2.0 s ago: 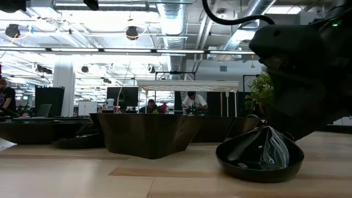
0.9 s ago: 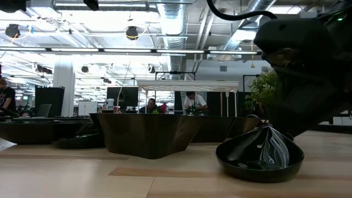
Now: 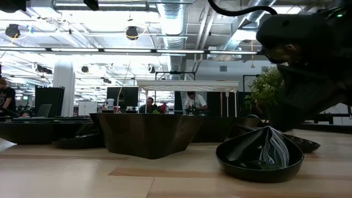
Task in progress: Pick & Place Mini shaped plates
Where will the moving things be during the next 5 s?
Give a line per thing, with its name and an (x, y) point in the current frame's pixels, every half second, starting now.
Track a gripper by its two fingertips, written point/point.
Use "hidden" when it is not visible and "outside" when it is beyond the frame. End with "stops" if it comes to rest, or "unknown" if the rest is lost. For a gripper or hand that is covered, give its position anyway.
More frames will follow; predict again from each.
black mini teardrop plate: (276, 139) (276, 139) (276, 139) (276, 139) (276, 139) (277, 134) (280, 96) (249, 56) (239, 63) (228, 71) (219, 78)
robot's right gripper: (278, 127)/(278, 127) (277, 126)/(281, 128) (272, 124)/(278, 127) (273, 132)/(279, 134) (273, 131)/(276, 132) (277, 130)/(277, 130) (282, 88)/(282, 88) (245, 52)/(245, 52) (224, 55)/(224, 55) (224, 68)/(224, 68) (221, 78)/(221, 78)

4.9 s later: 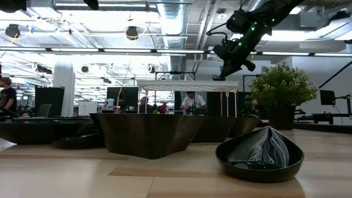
robot's left gripper: outside outside outside outside outside outside (157, 10)/(157, 4) (156, 39)/(156, 33) (155, 59)/(155, 53) (175, 54)/(175, 47) (175, 44)/(174, 36)
robot's right gripper: (221, 78)/(221, 78) (221, 78)/(221, 78) (224, 80)/(224, 80) (221, 78)/(224, 79) (220, 57)/(223, 57) (223, 35)/(225, 36) (242, 55)/(241, 54) (262, 61)/(255, 60) (262, 31)/(253, 34) (265, 33)/(257, 40) (292, 29)/(280, 41)

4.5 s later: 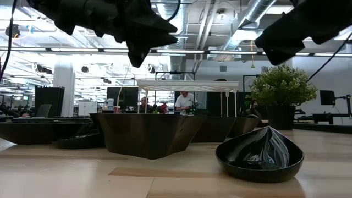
black mini teardrop plate: (260, 155) (260, 155) (260, 155) (260, 155) (260, 155) (260, 155) (260, 155) (260, 155) (260, 155) (265, 153) (294, 155)
robot's left gripper: (175, 54)/(175, 47) (175, 44)/(174, 36) (175, 37)/(175, 32) (176, 37)/(176, 33) (146, 34)/(144, 29) (110, 33)/(104, 27) (81, 28)/(70, 18) (81, 25)/(71, 15) stops
robot's right gripper: (265, 33)/(257, 40) (292, 29)/(280, 41) outside/(336, 17) outside/(336, 1) outside (338, 6)/(332, 27) (302, 87)/(302, 103) (301, 104)/(303, 123) (269, 116)/(281, 143) (277, 135)/(284, 148) (274, 136)/(275, 137)

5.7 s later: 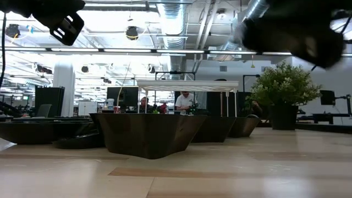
black mini teardrop plate: (271, 40) (249, 49) (228, 58) (218, 69) (218, 76) (221, 80) stops
robot's left gripper: (83, 24)/(73, 14) (86, 18)/(76, 7) (98, 0)/outside (127, 32)/(124, 25) (133, 38)/(131, 33) (133, 38)/(131, 32) (133, 38)/(131, 32) (133, 38)/(131, 32) (132, 39)/(130, 33) (119, 47)/(115, 41) (99, 84)/(97, 78)
robot's right gripper: (246, 41)/(246, 41) (215, 26)/(215, 26) (223, 53)/(223, 53) (217, 68)/(217, 68) (214, 72)/(214, 72) (219, 80)/(219, 80) (219, 81)/(219, 81) (218, 80)/(220, 81) (216, 66)/(218, 67) (205, 25)/(206, 27) (218, 47)/(217, 49)

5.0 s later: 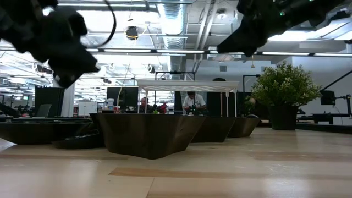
robot's left gripper: (99, 84)/(97, 78) (100, 104)/(97, 99) (82, 74)/(72, 68) (48, 36)/(30, 25) (53, 29)/(39, 17) (58, 33)/(46, 22) (60, 31)/(47, 20) (60, 28)/(48, 17) (65, 27)/(54, 16) (65, 25)/(54, 14) (64, 24)/(52, 13)
robot's right gripper: (218, 47)/(217, 49) (214, 48)/(213, 50) (182, 24)/(181, 29) (110, 22)/(114, 27) (30, 41)/(40, 44) (46, 90)/(53, 88) (76, 69)/(80, 68) (73, 50)/(77, 50) (98, 36)/(100, 36) (119, 23)/(119, 24) (138, 35)/(139, 36)

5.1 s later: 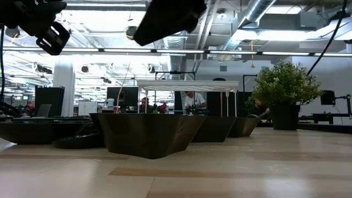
robot's left gripper: (64, 23)/(52, 11) (77, 16)/(68, 5) (77, 9)/outside (77, 8)/outside outside outside outside outside (65, 27)/(55, 20) (72, 24)/(64, 19) (72, 24)/(63, 18)
robot's right gripper: (138, 39)/(141, 42) (134, 10)/(135, 16) (161, 16)/(164, 20) (150, 2)/(154, 9) outside outside (180, 3)/(181, 10) (137, 19)/(138, 28) (99, 30)/(102, 37) (101, 102)/(103, 105) (103, 102)/(106, 105)

